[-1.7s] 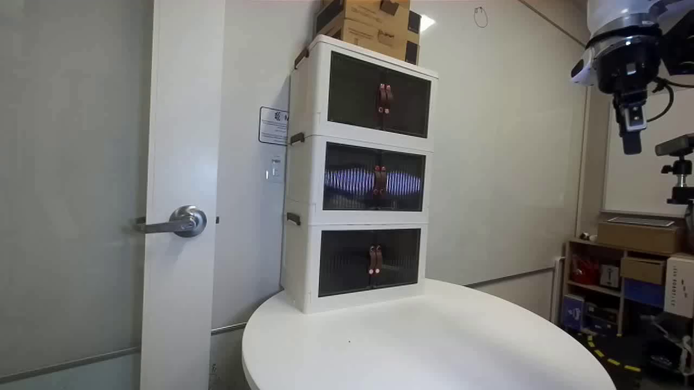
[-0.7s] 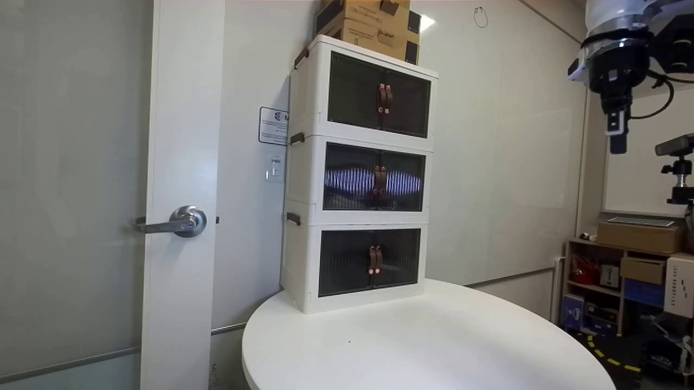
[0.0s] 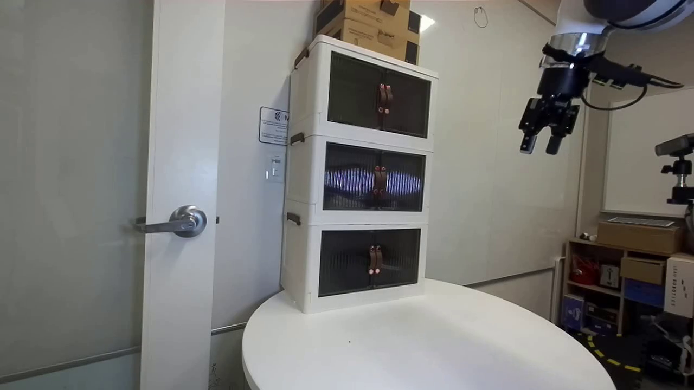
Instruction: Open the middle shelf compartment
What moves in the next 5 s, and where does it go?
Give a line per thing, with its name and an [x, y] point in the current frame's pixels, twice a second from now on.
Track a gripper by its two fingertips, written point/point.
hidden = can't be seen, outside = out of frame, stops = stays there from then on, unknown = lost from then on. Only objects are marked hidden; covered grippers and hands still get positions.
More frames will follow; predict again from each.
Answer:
gripper: [549, 153]/[525, 154] [518, 155]/[487, 160] [521, 176]/[487, 176] [522, 177]/[488, 177] [516, 172]/[481, 171] [487, 162]/[453, 159] [456, 162]/[424, 160] [436, 166]/[406, 162] [422, 169]/[393, 166] [418, 173]/[389, 172] [413, 174]/[385, 174]

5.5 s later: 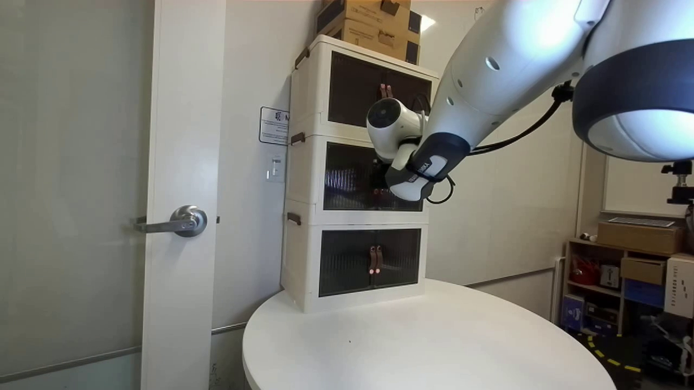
gripper: [413, 174]/[385, 174] [417, 181]/[389, 181] [408, 181]/[380, 180] [401, 174]/[374, 173] [395, 174]/[368, 175] [395, 176]/[369, 177] [400, 183]/[374, 185] [401, 183]/[375, 186] [413, 191]/[386, 195] [424, 191]/[397, 194] [408, 178]/[380, 179]

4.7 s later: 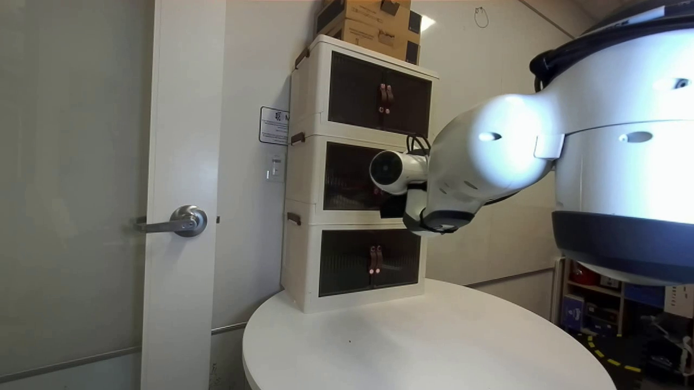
gripper: [420, 186]/[393, 188] [403, 176]/[375, 177] [401, 174]/[374, 174] [401, 184]/[375, 185] [405, 181]/[379, 183] [413, 180]/[386, 183] [398, 181]/[370, 180] [383, 170]/[355, 164] [378, 160]/[351, 151] [383, 152]/[358, 137] [408, 149]/[383, 136]

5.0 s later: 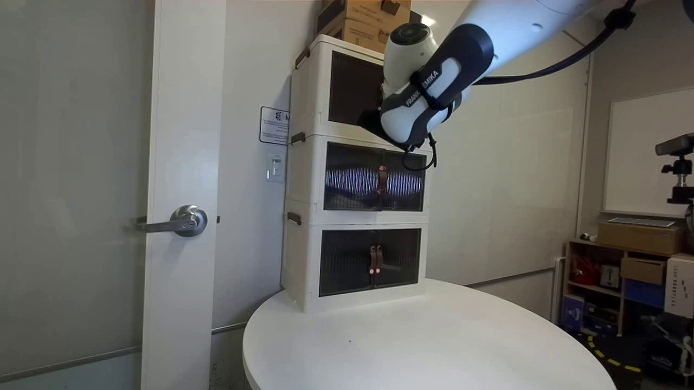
gripper: [408, 149]/[383, 136] [421, 149]/[400, 135] [408, 154]/[396, 136] [386, 158]/[379, 137] [381, 169]/[375, 149] [381, 174]/[373, 155] [369, 175]/[358, 156] [362, 173]/[348, 154] [382, 162]/[365, 149] [404, 137]/[388, 132] [411, 135]/[399, 133]

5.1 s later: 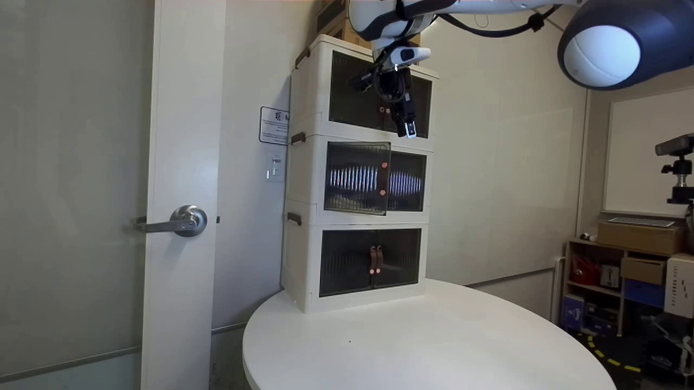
gripper: [413, 138]/[403, 137] [406, 142]/[404, 138] [386, 147]/[384, 139] [381, 153]/[375, 146] [369, 143]/[360, 136] [374, 145]/[366, 137] [382, 155]/[374, 148] [368, 158]/[357, 150] [368, 157]/[357, 149] [365, 152]/[354, 143] [366, 120]/[357, 111]

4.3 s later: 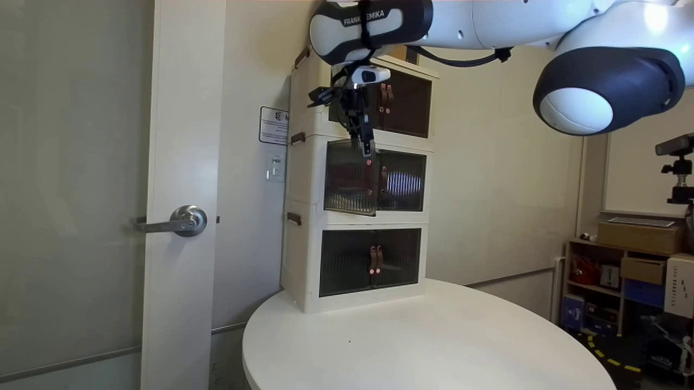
gripper: [368, 157]/[357, 149] [363, 138]/[354, 128] [376, 103]/[362, 93] [399, 115]/[379, 108] [403, 126]/[379, 119] [394, 144]/[369, 135] [387, 181]/[361, 176] [393, 181]/[367, 179] [392, 182]/[367, 179] [392, 183]/[366, 180] [389, 185]/[368, 185]

